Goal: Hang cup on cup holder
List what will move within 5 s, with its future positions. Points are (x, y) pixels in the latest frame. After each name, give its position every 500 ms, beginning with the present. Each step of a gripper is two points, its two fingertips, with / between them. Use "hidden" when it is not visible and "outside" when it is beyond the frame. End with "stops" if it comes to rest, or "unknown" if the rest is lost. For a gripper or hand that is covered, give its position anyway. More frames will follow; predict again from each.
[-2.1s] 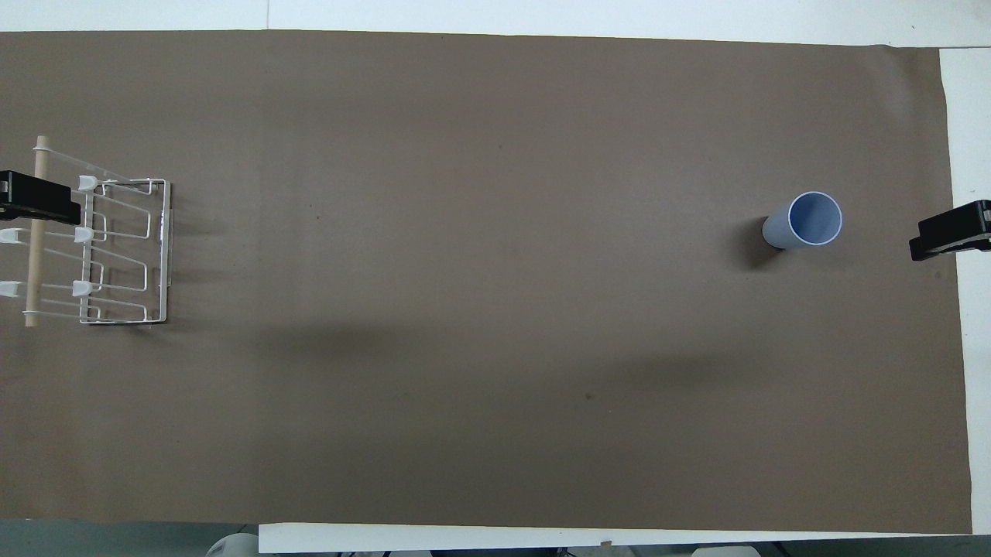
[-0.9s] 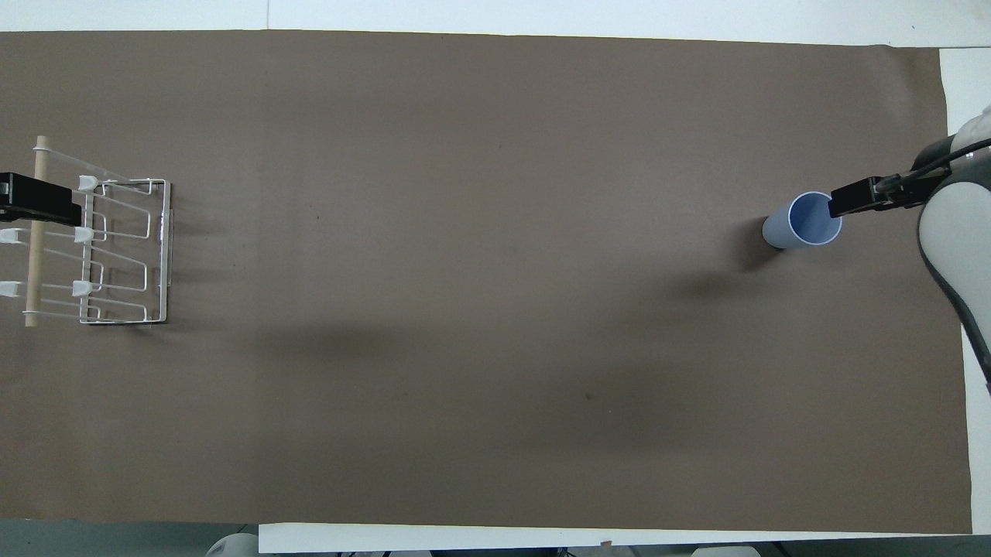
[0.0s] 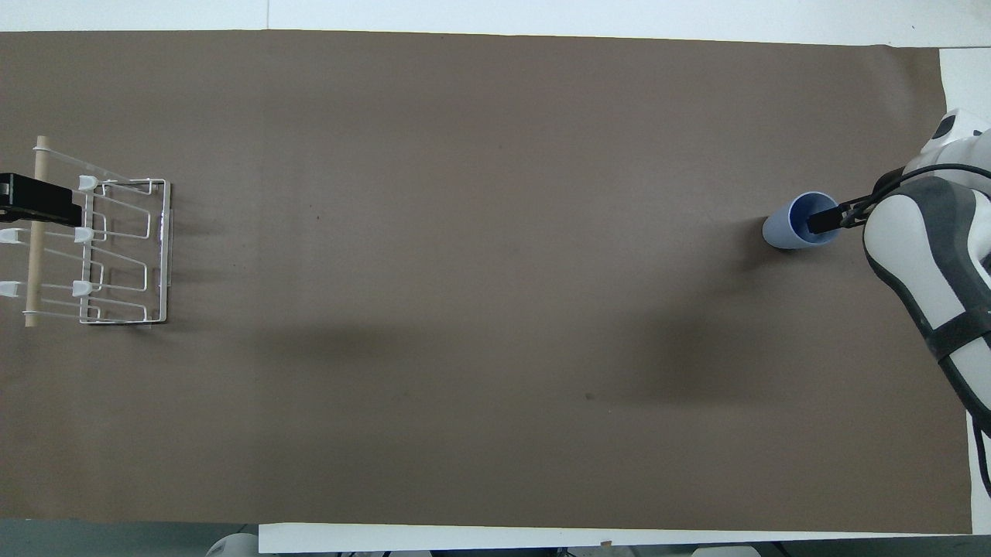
blue plastic cup: (804, 221) (804, 222) (803, 230) (789, 225) (690, 219) (541, 215) (404, 204) (370, 205) (370, 206) (381, 210) (380, 212)
robot's left gripper: (67, 214)/outside (67, 214)/outside (67, 214)/outside (67, 214)/outside (66, 215)/outside (71, 216)/outside (171, 198)/(96, 244) (248, 153)/(217, 239) (310, 141)/(300, 236) (350, 144)/(341, 234) (369, 160)/(358, 243)
robot's right gripper: (869, 208)/(816, 222) (853, 216)/(813, 227) (832, 223)/(829, 224) (824, 219)/(821, 220) (728, 219)/(726, 219) (575, 222)/(573, 221) (438, 215)/(437, 214) (403, 224)/(401, 222) (405, 225)/(404, 223) (414, 229)/(413, 227) (413, 230)/(411, 228)

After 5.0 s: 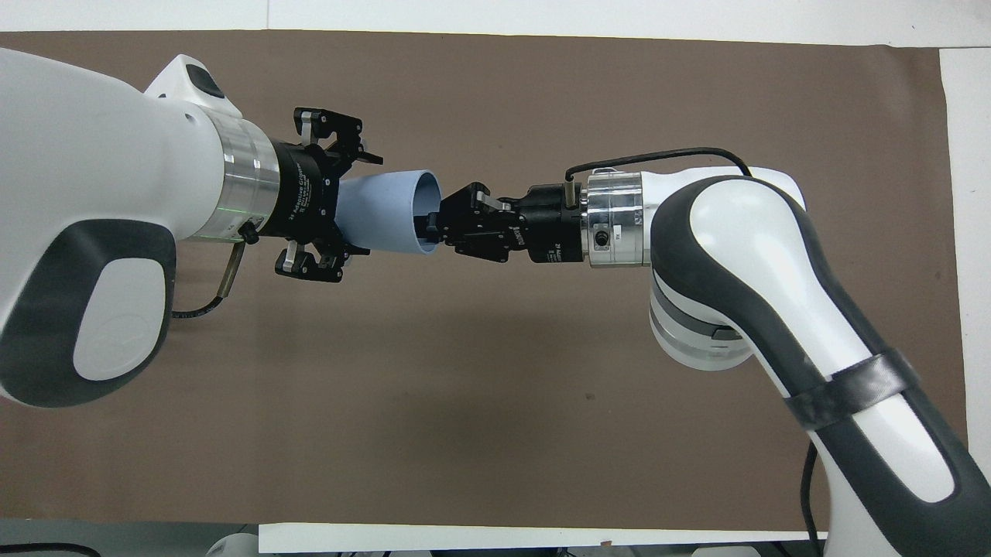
blue plastic cup: (379, 212) (385, 206) (374, 206) (300, 206) (115, 178) hidden hidden hidden hidden hidden hidden
robot's left gripper: (369, 160)/(358, 243) (372, 171)/(364, 235) (371, 171)/(362, 236) (288, 175)/(279, 236) (69, 140)/(54, 201) outside outside (33, 114)/outside (35, 124)/outside (46, 130)/(8, 168) (51, 131)/(12, 169)
robot's right gripper: (413, 230)/(411, 228) (416, 225)/(415, 223) (425, 234)/(407, 213) (540, 211)/(500, 190) (701, 197)/(644, 201) (926, 214)/(850, 217) outside/(924, 241) stops

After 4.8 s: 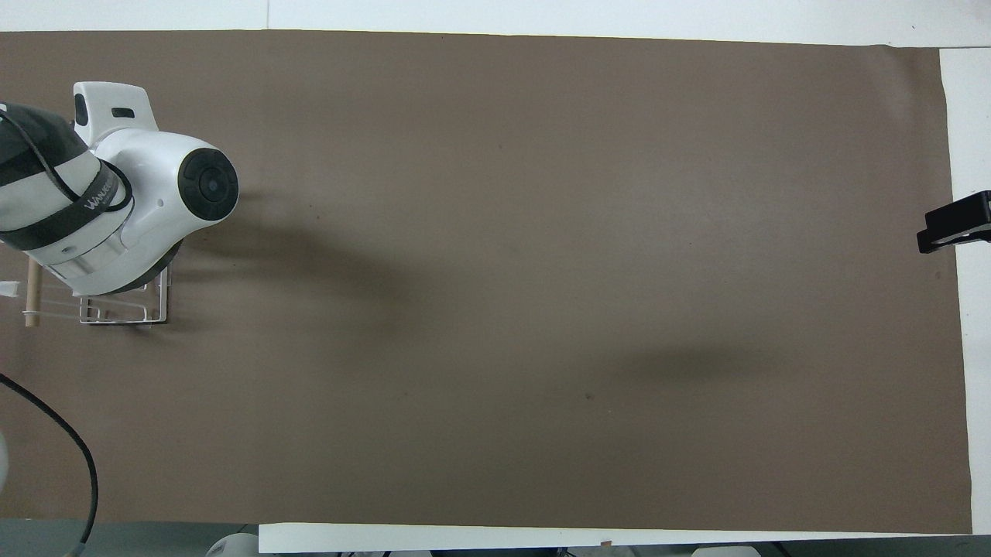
robot's left gripper: (50, 131)/(11, 170) (53, 134)/(15, 172) (49, 115)/outside (31, 102)/outside (53, 131)/outside (129, 201)/(42, 217) (73, 190)/outside (42, 181)/outside (38, 179)/outside (30, 182)/outside (37, 186)/outside

